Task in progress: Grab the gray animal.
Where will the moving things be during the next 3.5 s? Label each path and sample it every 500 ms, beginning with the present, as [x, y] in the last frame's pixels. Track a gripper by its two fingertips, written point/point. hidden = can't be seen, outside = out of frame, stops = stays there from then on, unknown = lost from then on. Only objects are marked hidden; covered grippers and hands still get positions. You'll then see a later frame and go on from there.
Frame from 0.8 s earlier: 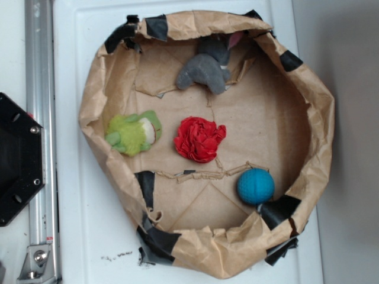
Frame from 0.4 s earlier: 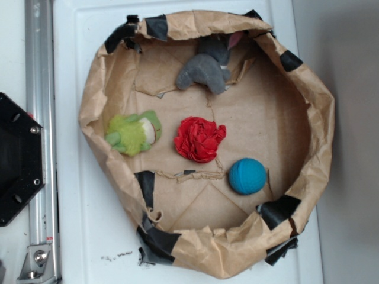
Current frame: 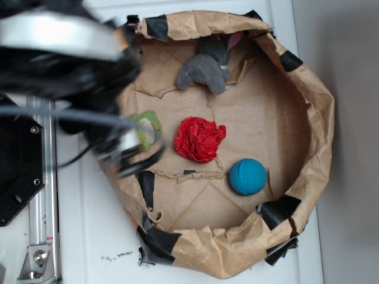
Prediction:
gray plush rabbit: [208, 66] hidden hidden hidden [207, 67] [199, 90] [203, 120] [208, 149]
black robot gripper: [118, 151]/[107, 68] [187, 125]/[151, 59] [228, 105]/[179, 51] [229, 95]/[184, 47] [230, 85]/[188, 43] [219, 105]/[198, 74] [223, 144]/[211, 106] [226, 183]/[224, 135]

